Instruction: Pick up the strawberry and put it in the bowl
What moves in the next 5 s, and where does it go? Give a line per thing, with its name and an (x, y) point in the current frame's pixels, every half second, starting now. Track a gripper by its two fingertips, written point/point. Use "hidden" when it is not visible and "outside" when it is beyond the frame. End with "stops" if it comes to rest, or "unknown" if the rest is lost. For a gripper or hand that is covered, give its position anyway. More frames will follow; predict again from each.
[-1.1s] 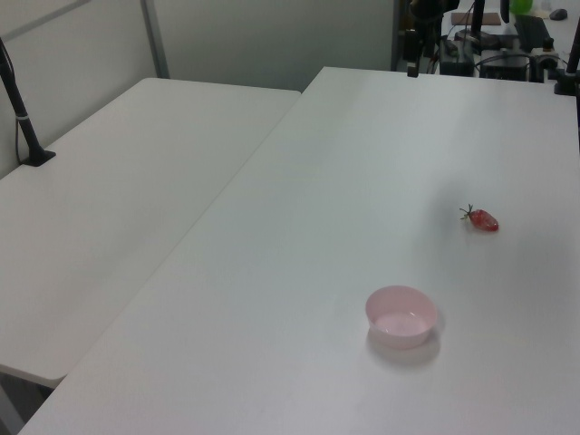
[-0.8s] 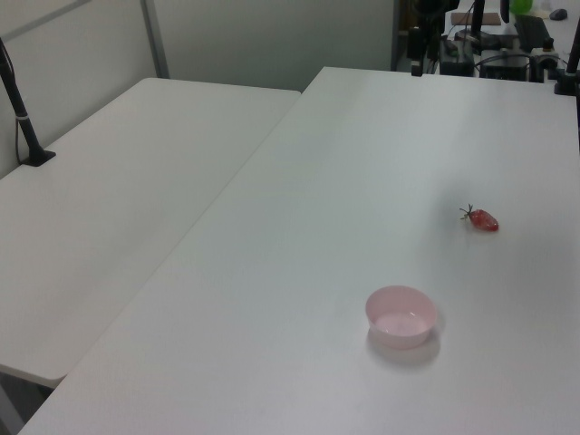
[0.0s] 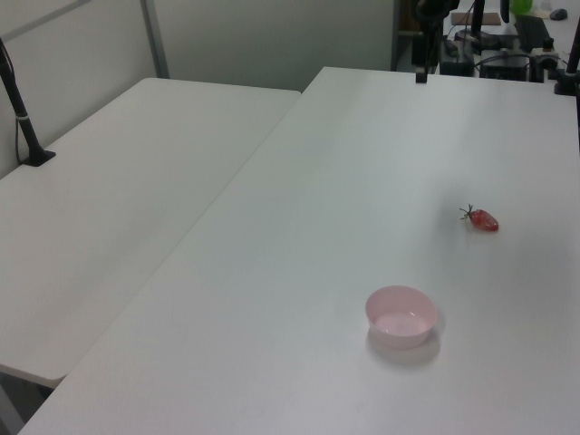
red strawberry: (482, 219) (482, 219) (482, 219) (485, 221) (492, 225) (498, 225) (502, 222) (500, 200) (476, 179) (435, 210) (400, 300)
gripper: (433, 68)/(423, 84) (452, 137)/(452, 156) (472, 183)/(477, 205) (479, 210)/(485, 228) (477, 221)/(483, 236) (479, 225)/(482, 230) (484, 226)/(485, 228) (489, 214)/(490, 215) (461, 165)/(461, 166) (417, 202)/(417, 202) (383, 287)/(382, 291)

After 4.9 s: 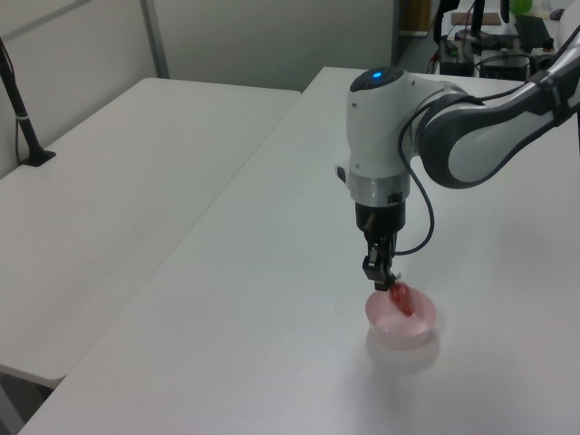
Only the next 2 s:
red strawberry: (401, 296) (395, 320) stops
gripper: (384, 286)/(383, 289) (399, 229)/(389, 252) (442, 72)/(428, 91) (449, 69)/(434, 87) (449, 69)/(434, 87)

